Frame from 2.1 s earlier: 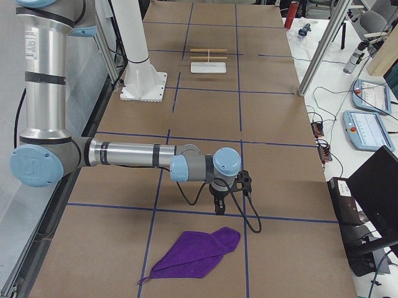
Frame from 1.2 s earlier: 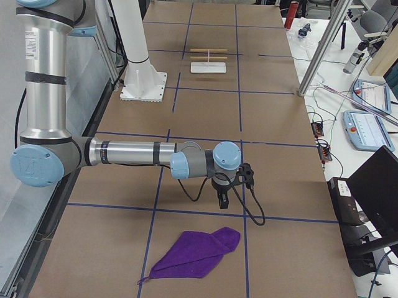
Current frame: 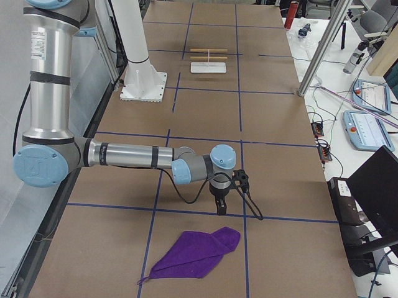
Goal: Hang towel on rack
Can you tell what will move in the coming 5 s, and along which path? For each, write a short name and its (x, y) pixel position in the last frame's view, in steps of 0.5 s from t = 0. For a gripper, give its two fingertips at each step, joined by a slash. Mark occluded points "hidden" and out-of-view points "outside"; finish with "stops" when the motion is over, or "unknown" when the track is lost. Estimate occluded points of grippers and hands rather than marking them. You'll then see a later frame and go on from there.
purple towel: (195, 254) (195, 254) (195, 254) (195, 254) (196, 251) (199, 245) (203, 238) (207, 217) (215, 170) (215, 137) (212, 109)
robot's left gripper: outside outside outside outside outside outside outside outside outside outside (241, 6)/(245, 8)
robot's right gripper: (215, 193)/(219, 212) (222, 203)/(226, 221) (196, 212)/(198, 231) (184, 221)/(187, 237) (181, 227)/(183, 241) (184, 234)/(185, 238) (196, 225)/(196, 225) (200, 189)/(201, 189) (214, 144)/(214, 144) (222, 100)/(222, 101) (215, 70)/(215, 70)

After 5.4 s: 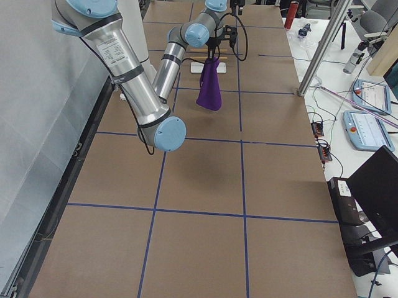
purple towel: (210, 88) (209, 79) (209, 72) (209, 72) (208, 72) (208, 72) (208, 73) (208, 75) (210, 70) (213, 64) (214, 61)
robot's left gripper: (233, 17)/(238, 16) (220, 27)/(229, 26) (215, 37)/(226, 36) (212, 45)/(222, 44) (209, 47)/(217, 47) (210, 48)/(213, 48) (211, 48)/(211, 48) (209, 45)/(209, 45) (211, 37)/(211, 37) (216, 31)/(217, 31) (216, 26)/(216, 26)
robot's right gripper: (210, 60)/(210, 60) (209, 51)/(209, 51) (208, 48)/(208, 48) (207, 47)/(207, 47) (207, 47)/(207, 47) (207, 47)/(207, 47) (207, 46)/(207, 49) (207, 49)/(206, 63) (214, 67)/(211, 82) (216, 72)/(213, 86) (216, 72)/(213, 87)

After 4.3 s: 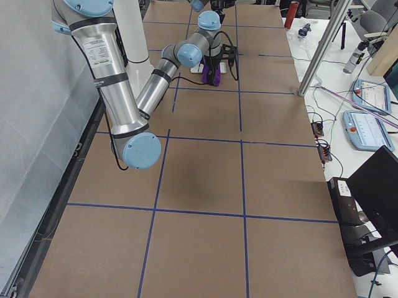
purple towel: (212, 65) (213, 63) (215, 60) (216, 57) (215, 59) stops
robot's left gripper: (216, 34)/(216, 34) (216, 27)/(217, 27) (215, 26)/(215, 26) (216, 29)/(216, 29) (214, 30)/(219, 31) (219, 26)/(222, 27) (229, 10)/(226, 14) outside outside outside outside
robot's right gripper: (215, 70)/(212, 85) (216, 72)/(213, 87) (216, 72)/(213, 87) (217, 72)/(214, 87) (219, 74)/(215, 89) (224, 93)/(222, 108) (230, 132)/(233, 149) (229, 172)/(233, 192) (224, 186)/(227, 208) (222, 186)/(225, 207) (217, 187)/(220, 209)

